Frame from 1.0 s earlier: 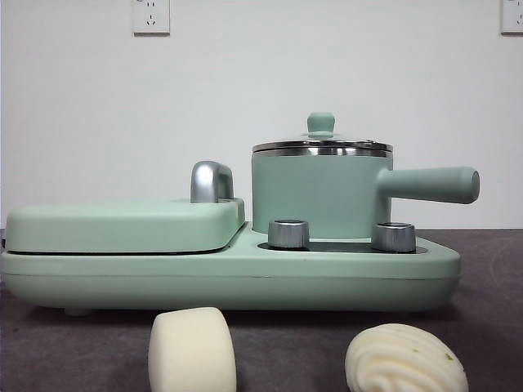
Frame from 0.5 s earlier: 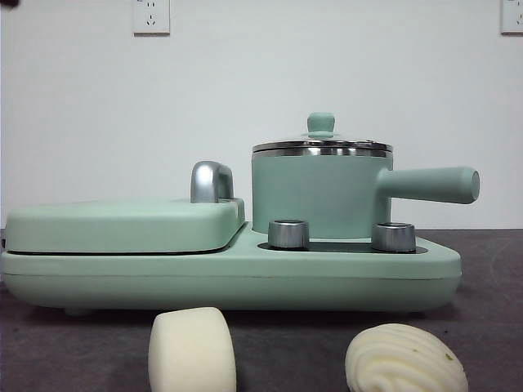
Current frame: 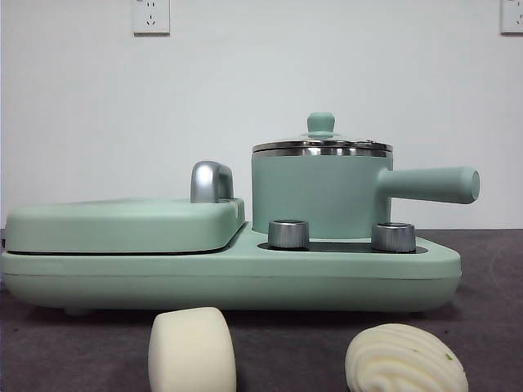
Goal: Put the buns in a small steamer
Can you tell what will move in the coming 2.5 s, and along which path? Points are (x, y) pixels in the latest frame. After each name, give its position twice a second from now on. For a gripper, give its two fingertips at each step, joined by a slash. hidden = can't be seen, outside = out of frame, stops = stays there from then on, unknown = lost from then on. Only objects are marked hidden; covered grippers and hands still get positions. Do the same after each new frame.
gripper: outside outside outside (80, 26)/(110, 0) (145, 52)/(192, 0) (201, 91)/(259, 44)

